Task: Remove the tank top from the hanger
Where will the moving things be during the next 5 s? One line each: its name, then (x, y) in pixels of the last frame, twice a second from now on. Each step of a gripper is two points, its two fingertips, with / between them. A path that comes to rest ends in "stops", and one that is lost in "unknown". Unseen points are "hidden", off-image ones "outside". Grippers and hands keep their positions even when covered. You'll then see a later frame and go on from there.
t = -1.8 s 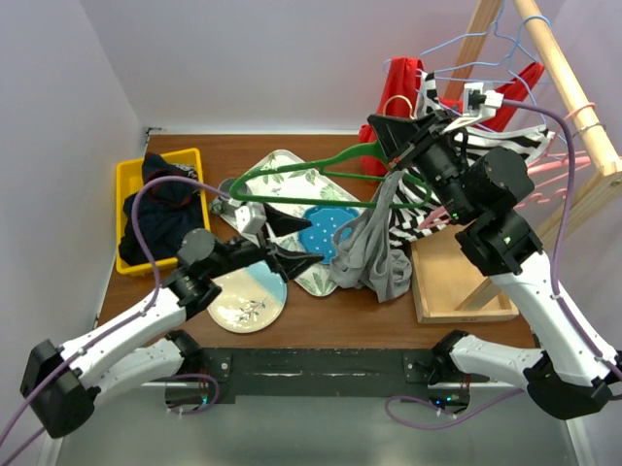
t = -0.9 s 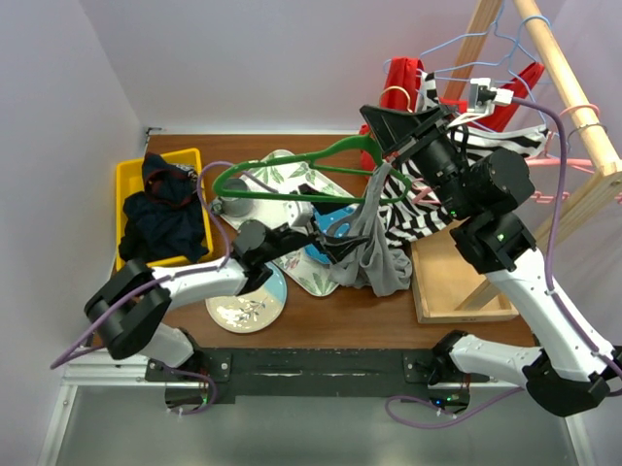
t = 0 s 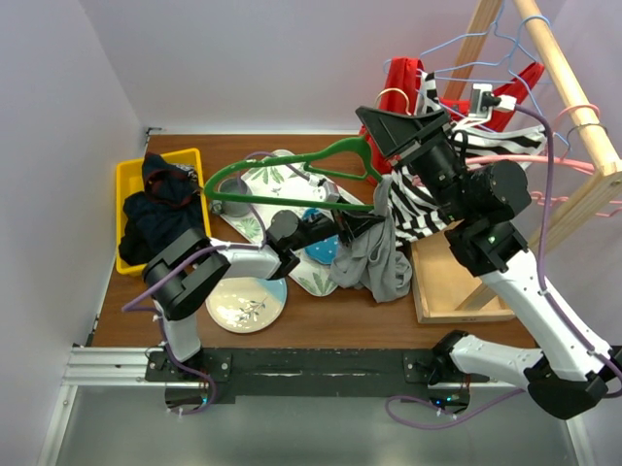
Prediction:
green plastic hanger: (304, 171) (301, 167) (303, 165) (314, 168) (324, 172) (345, 182) (361, 195) (364, 208) (363, 215) (360, 227) (361, 239)
grey tank top: (372, 251) (374, 257) (375, 259) (375, 262) (366, 264) (332, 244) (266, 209) (184, 176) (128, 158) (150, 195) (167, 207)
robot's left gripper: (383, 216)/(383, 216) (387, 228)/(387, 228) (384, 237)/(385, 237) (389, 238)/(389, 238) (370, 248)/(370, 248) (308, 191)/(309, 191) (241, 93)/(241, 93) (126, 50)/(127, 50) (23, 23)/(24, 23) (117, 95)/(117, 95) (144, 192)/(144, 192)
robot's right gripper: (360, 108)/(360, 108) (366, 102)/(366, 102) (371, 98)/(371, 98) (388, 96)/(388, 96) (397, 101)/(397, 101) (399, 112)/(399, 112) (448, 133)/(448, 133) (425, 146)/(425, 146) (413, 153)/(413, 153) (397, 169)/(397, 169) (391, 179)/(391, 179)

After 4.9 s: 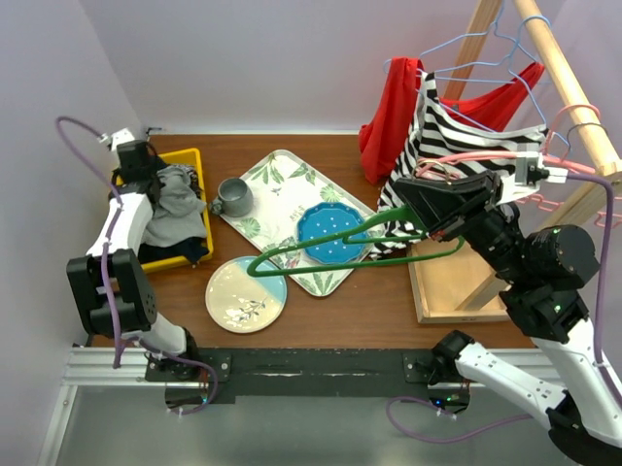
green plastic hanger: (362, 239) (357, 238) (356, 237) (355, 238) (357, 240) (356, 241) (348, 235) (345, 228) (350, 235) (356, 247) (367, 216)
robot's left gripper: (146, 186)/(146, 186) (160, 210)/(161, 209) (128, 194)/(154, 172) (173, 198)/(197, 182) (163, 191)/(188, 176) (226, 173)/(247, 184) (274, 209)/(280, 237) (280, 228)/(282, 246) (280, 245)/(280, 246) (277, 256)/(277, 256) (278, 239)/(278, 240)
robot's right gripper: (394, 177)/(394, 177) (383, 178)/(383, 178) (389, 178)/(389, 178) (383, 180)/(383, 180) (375, 184)/(375, 184) (362, 188)/(362, 188) (349, 189)/(349, 189) (350, 175)/(350, 175) (340, 185)/(340, 185) (338, 215)/(338, 215) (357, 201)/(376, 163)

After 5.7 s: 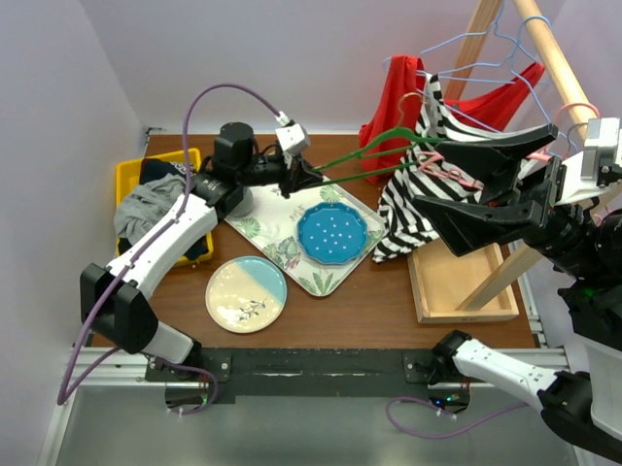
green plastic hanger: (387, 153) (392, 159) (388, 165) (380, 162) (385, 161) (433, 156) (481, 150) (509, 150) stops
robot's left gripper: (322, 177)/(322, 177) (337, 177)/(337, 177) (322, 184)/(323, 185) (307, 188)/(307, 189) (303, 190)/(303, 191) (324, 185)/(324, 186) (391, 167)/(391, 168) (437, 157)/(438, 157) (429, 165)/(434, 179) (382, 167)/(398, 205) (305, 202)/(328, 238)
robot's right gripper: (411, 189)/(434, 141) (412, 191)/(435, 142) (421, 198)/(443, 148) (423, 198)/(445, 148) (424, 197)/(445, 148) (424, 192)/(445, 143) (444, 185)/(457, 127) (463, 202)/(470, 139) (446, 188)/(458, 136) (428, 133)/(456, 103) (370, 79)/(413, 81)

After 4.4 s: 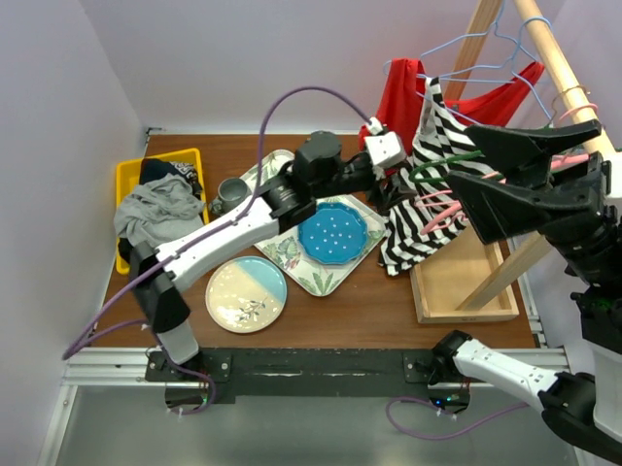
black-and-white striped tank top: (446, 182) (446, 182) (446, 182) (446, 184) (446, 187) (448, 190) (452, 196) (456, 197) (458, 195) (455, 188) (447, 181)
light blue wire hanger: (503, 93) (503, 93) (503, 93) (503, 93) (505, 95) (509, 98) (515, 100) (518, 98) (517, 91) (508, 84) (495, 81)
robot's left gripper: (406, 164)/(416, 192) (329, 198)/(348, 234) (277, 212)/(304, 243) (280, 219)/(306, 250) (281, 220)/(307, 252) (279, 221)/(305, 253) (278, 220)/(304, 252) (278, 220)/(304, 252) (278, 220)/(304, 252) (276, 213)/(305, 244) (290, 155)/(326, 184)
robot's right gripper: (442, 161)/(462, 121) (366, 77)/(409, 76) (407, 64)/(445, 71) (452, 56)/(483, 71) (461, 61)/(489, 75) (476, 70)/(493, 79) (483, 76)/(497, 82) (479, 79)/(491, 84) (477, 76)/(487, 79) (464, 74)/(472, 77) (461, 71)/(467, 73)

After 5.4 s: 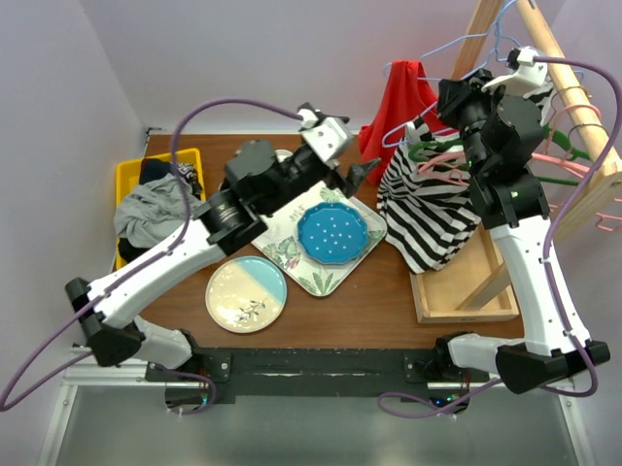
green plastic hanger: (513, 156) (509, 156) (507, 155) (507, 154) (514, 155) (511, 154) (513, 157) (515, 160) (523, 160) (532, 160) (528, 164)
black-and-white striped tank top: (443, 179) (436, 179) (429, 178) (421, 172) (415, 172) (403, 176) (388, 197) (386, 216) (383, 220) (380, 224) (378, 223)
light blue wire hanger: (484, 84) (470, 85) (463, 85) (444, 78) (429, 82) (407, 91) (384, 132) (383, 156) (377, 161) (371, 165) (367, 164)
robot's left gripper: (349, 120)/(379, 157) (387, 120)/(398, 140) (398, 130)/(398, 130) (381, 125)/(381, 125) (369, 128)/(369, 128) (340, 138)/(340, 138) (309, 182)/(309, 183) (312, 197)/(312, 198) (315, 201)/(315, 201) (260, 182)/(283, 204) (287, 191)/(304, 202)
robot's right gripper: (447, 82)/(451, 83) (437, 83)/(440, 84) (431, 81)/(436, 82) (423, 80)/(457, 88) (461, 62)/(502, 69) (458, 63)/(503, 65) (417, 84)/(446, 74) (388, 108)/(405, 97) (381, 106)/(381, 106) (378, 117)/(378, 117) (379, 106)/(379, 106)

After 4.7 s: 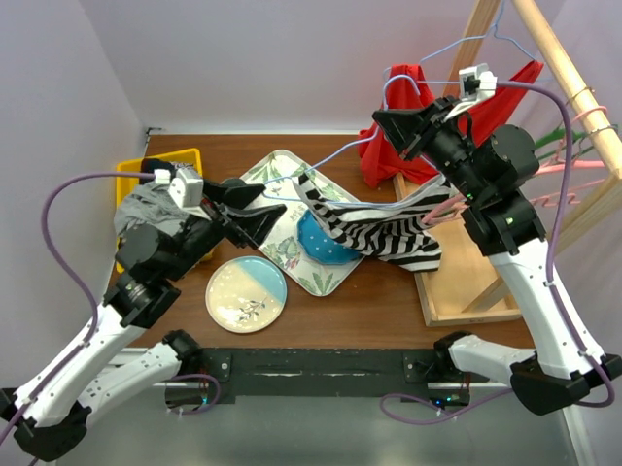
green plastic hanger: (535, 160) (525, 165) (523, 169) stops
black-and-white striped tank top: (379, 225) (377, 221) (377, 220) (378, 220) (378, 220) (379, 220) (378, 220) (372, 219) (362, 224) (356, 226) (352, 227)
light blue wire hanger: (369, 167) (365, 163) (366, 161) (367, 163) (367, 163) (367, 162) (366, 164) (375, 169) (375, 169) (377, 166) (381, 162)
robot's left gripper: (265, 186)/(285, 203) (286, 184)/(301, 194) (290, 182)/(302, 187) (298, 195)/(308, 202) (296, 172)/(314, 178) (295, 162)/(316, 165) (306, 163)/(306, 163) (278, 161)/(278, 161) (267, 166)/(267, 166) (273, 164)/(276, 165) (272, 164)/(272, 164)
robot's right gripper: (378, 112)/(378, 112) (381, 105)/(381, 105) (383, 103)/(383, 103) (385, 106)/(385, 106) (385, 104)/(385, 104) (382, 105)/(382, 105) (380, 109)/(380, 109) (392, 117)/(392, 117) (389, 119)/(389, 119) (399, 115)/(399, 115) (404, 111)/(404, 111)

